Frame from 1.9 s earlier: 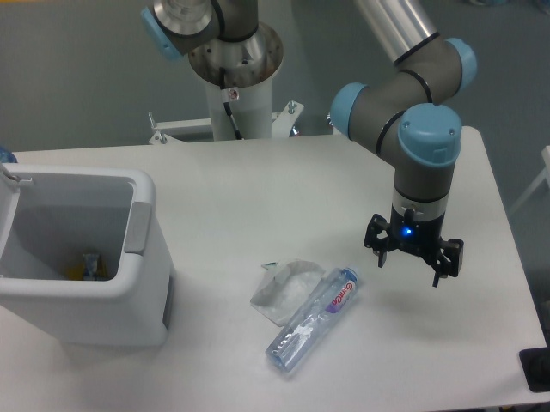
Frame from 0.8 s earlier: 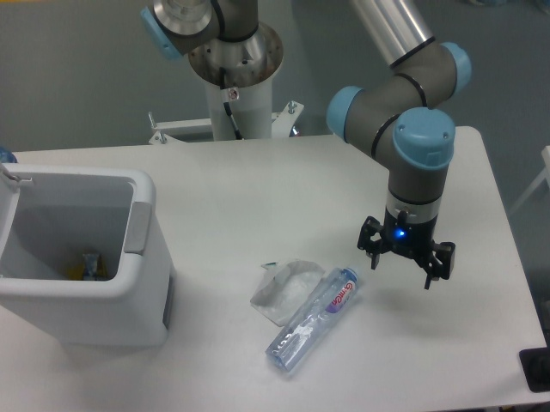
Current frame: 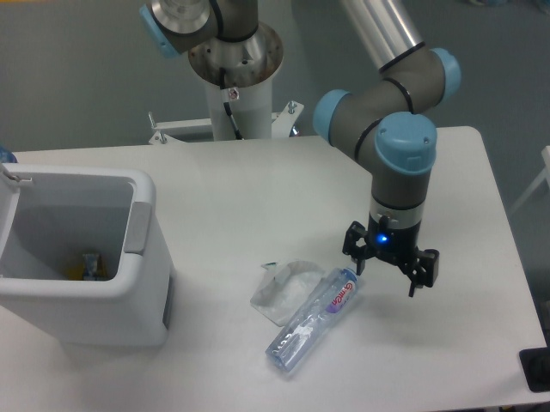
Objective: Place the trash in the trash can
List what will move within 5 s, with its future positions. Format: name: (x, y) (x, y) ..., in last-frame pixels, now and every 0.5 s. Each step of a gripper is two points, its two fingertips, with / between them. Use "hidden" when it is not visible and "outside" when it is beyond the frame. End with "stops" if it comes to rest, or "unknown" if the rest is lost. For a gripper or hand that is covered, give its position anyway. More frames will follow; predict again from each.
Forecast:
crumpled white plastic wrapper: (286, 290) (286, 290) (286, 290) (286, 289) (286, 285) (266, 301) (211, 285) (169, 271) (139, 267) (110, 264) (100, 263)
gripper: (414, 291)/(365, 272) (340, 303)/(298, 278) (285, 298)/(252, 270) (261, 283)/(253, 274) (264, 273)/(264, 273) (247, 293)/(247, 293) (195, 280)/(195, 280) (74, 202)/(74, 202) (69, 219)/(16, 175) (249, 271)/(184, 239) (320, 353)/(259, 329)

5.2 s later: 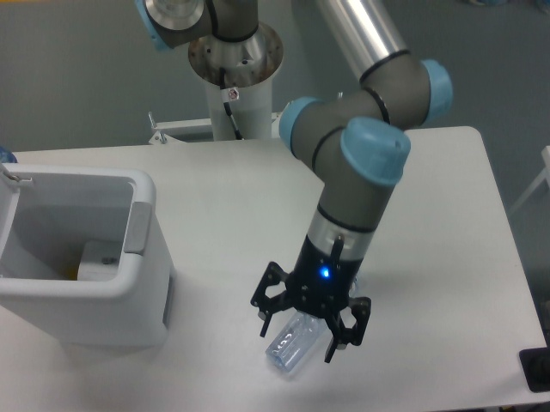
clear plastic water bottle: (313, 319) (313, 319) (313, 319) (313, 319) (313, 319) (314, 318) (296, 321) (242, 306) (128, 255) (68, 235) (92, 250)
gripper: (326, 357)/(267, 334) (324, 352)/(275, 329) (309, 356)/(263, 332) (305, 364)/(262, 341) (302, 363)/(265, 344) (295, 366)/(276, 357) (303, 371)/(282, 362) (243, 329)/(217, 314) (86, 262)/(56, 236) outside outside

